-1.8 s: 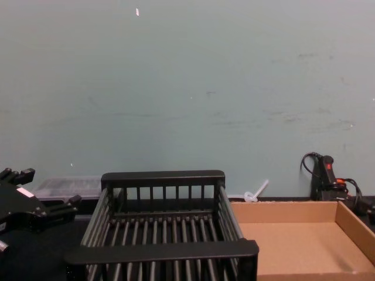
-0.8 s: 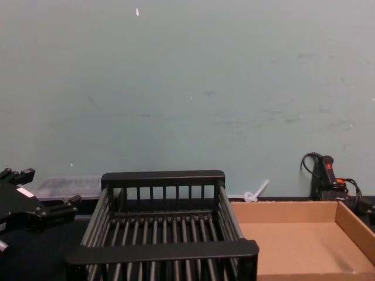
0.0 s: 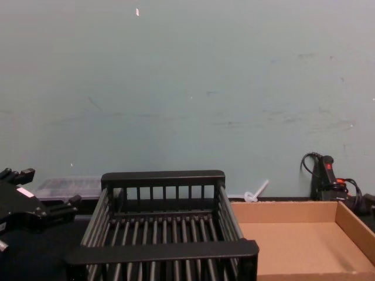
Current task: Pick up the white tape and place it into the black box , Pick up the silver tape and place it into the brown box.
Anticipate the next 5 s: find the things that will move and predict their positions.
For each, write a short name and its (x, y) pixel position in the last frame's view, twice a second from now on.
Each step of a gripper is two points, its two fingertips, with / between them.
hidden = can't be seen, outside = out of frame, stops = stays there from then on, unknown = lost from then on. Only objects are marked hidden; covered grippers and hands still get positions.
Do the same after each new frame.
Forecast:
robot's right gripper: (368, 193)/outside outside outside outside outside outside outside outside outside outside outside

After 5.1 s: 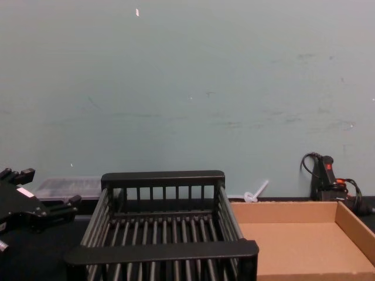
white tape roll: hidden hidden hidden (364, 279) (325, 237) (278, 213) (239, 202) (209, 195) (199, 193) (192, 237) (188, 261)
robot's right gripper: outside outside outside outside (339, 212)/(343, 210) (291, 189)/(295, 187) (252, 177)/(256, 175) (219, 172)/(223, 170) (215, 170)/(219, 168) (209, 173)/(223, 166) (200, 178)/(230, 162)

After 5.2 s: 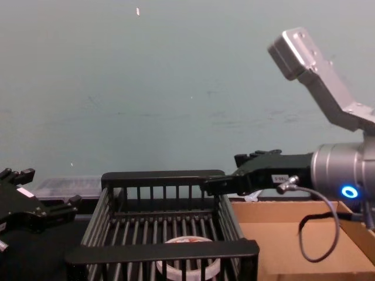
robot's right gripper: (202, 176)/(237, 158) (246, 170)/(282, 151) (295, 232)/(328, 206) outside outside outside outside outside outside outside outside

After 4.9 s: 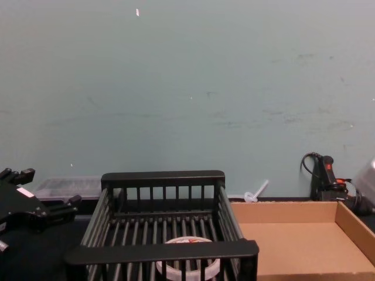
silver tape roll: hidden (299, 272) (304, 225) (307, 226) (308, 227) (309, 238) (324, 247) stops
robot's right gripper: outside (302, 254)/(309, 250) (309, 209)/(316, 206) (313, 213)/(320, 210) (314, 212)/(322, 210) (306, 215)/(325, 208) (298, 218)/(334, 205) (297, 218)/(335, 205) (312, 184)/(355, 168) (331, 201)/outside (336, 207)/outside

